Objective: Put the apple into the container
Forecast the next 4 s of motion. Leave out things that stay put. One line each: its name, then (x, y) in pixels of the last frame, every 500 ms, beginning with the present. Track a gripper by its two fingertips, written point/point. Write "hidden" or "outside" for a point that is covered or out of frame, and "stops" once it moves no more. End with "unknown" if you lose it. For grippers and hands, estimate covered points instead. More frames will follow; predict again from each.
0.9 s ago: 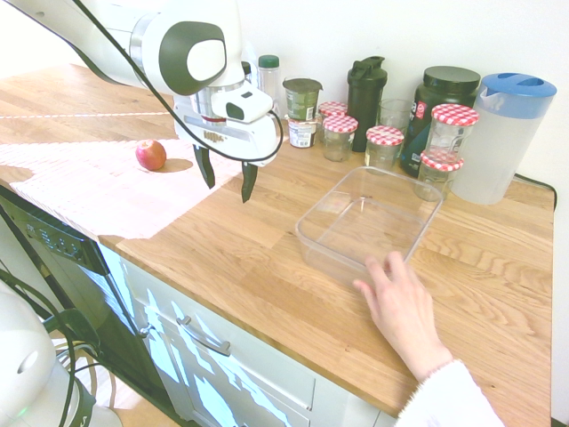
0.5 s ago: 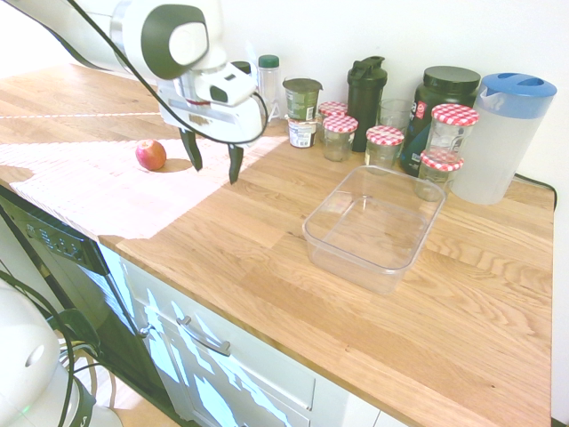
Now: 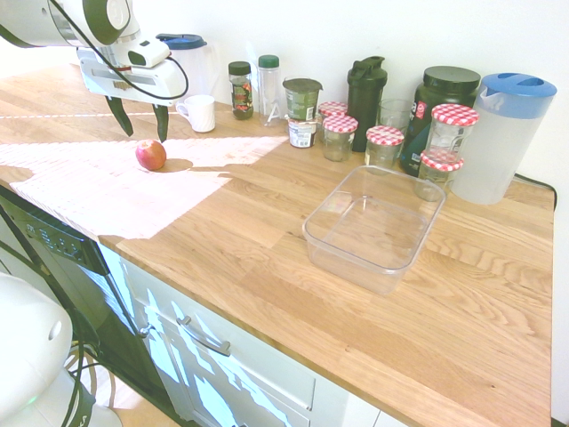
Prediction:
red apple: (151, 156) (151, 156) (151, 155) (150, 153) (147, 132) (238, 116) (332, 167) (363, 217) (370, 221)
gripper: (165, 139)/(135, 133) (161, 145)/(131, 144) (168, 156)/(138, 155) (166, 158)/(138, 156) (163, 131)/(139, 129) (247, 86)/(221, 80) (347, 176)/(318, 161) (380, 233)/(352, 215) (387, 233)/(359, 216)

